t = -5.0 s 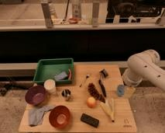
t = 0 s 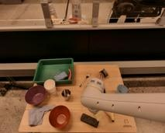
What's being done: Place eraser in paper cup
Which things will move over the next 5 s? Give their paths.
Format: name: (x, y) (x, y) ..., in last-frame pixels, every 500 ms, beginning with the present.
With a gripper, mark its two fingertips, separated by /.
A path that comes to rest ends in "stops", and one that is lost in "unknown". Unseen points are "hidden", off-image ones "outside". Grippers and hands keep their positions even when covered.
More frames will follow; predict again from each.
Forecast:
robot gripper: (98, 122)/(93, 113) (98, 122)/(94, 113) (98, 122)/(94, 113) (98, 123)/(94, 113) (98, 123)/(94, 113) (98, 123)/(95, 114) (98, 124)/(95, 114) (97, 125)/(94, 114) (97, 126)/(94, 114) (96, 127)/(93, 113) (99, 131)/(96, 114)

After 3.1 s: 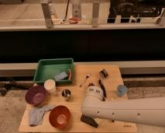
black rectangular eraser: (90, 120) (90, 120) (90, 120) (90, 120) (90, 120) (89, 120) (88, 119) (87, 118) (85, 118) (84, 117) (83, 116)
robot gripper: (98, 124)/(95, 114) (97, 125)/(94, 114) (96, 126)/(94, 114) (95, 127)/(93, 113) (98, 130)/(96, 114) (96, 128)/(95, 116) (95, 127)/(94, 115) (94, 126)/(92, 114) (92, 124)/(91, 113) (91, 123)/(90, 112) (90, 122)/(88, 111)

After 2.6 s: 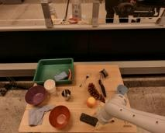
black rectangular eraser: (89, 120) (88, 119) (86, 118) (85, 117) (84, 117) (83, 116) (81, 115) (80, 114) (79, 114) (77, 113) (73, 111)
robot gripper: (96, 128)/(95, 116) (95, 127)/(93, 115) (93, 125)/(92, 114) (92, 124)/(91, 113) (91, 123)/(89, 112) (90, 122)/(88, 111) (89, 121)/(87, 109) (88, 119)/(85, 108) (87, 118)/(84, 107) (84, 117)/(82, 106) (81, 115)/(78, 104)

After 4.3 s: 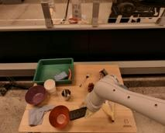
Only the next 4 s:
black rectangular eraser: (78, 113) (74, 112) (71, 110) (67, 108) (63, 107) (59, 105) (56, 104) (52, 102) (48, 100)
robot gripper: (86, 117)/(83, 107) (82, 116)/(79, 105) (79, 114)/(76, 103) (75, 112)/(72, 102) (72, 110)/(69, 100) (69, 108)/(65, 98) (65, 106)/(62, 97) (62, 104)/(58, 95) (58, 102)/(55, 93)

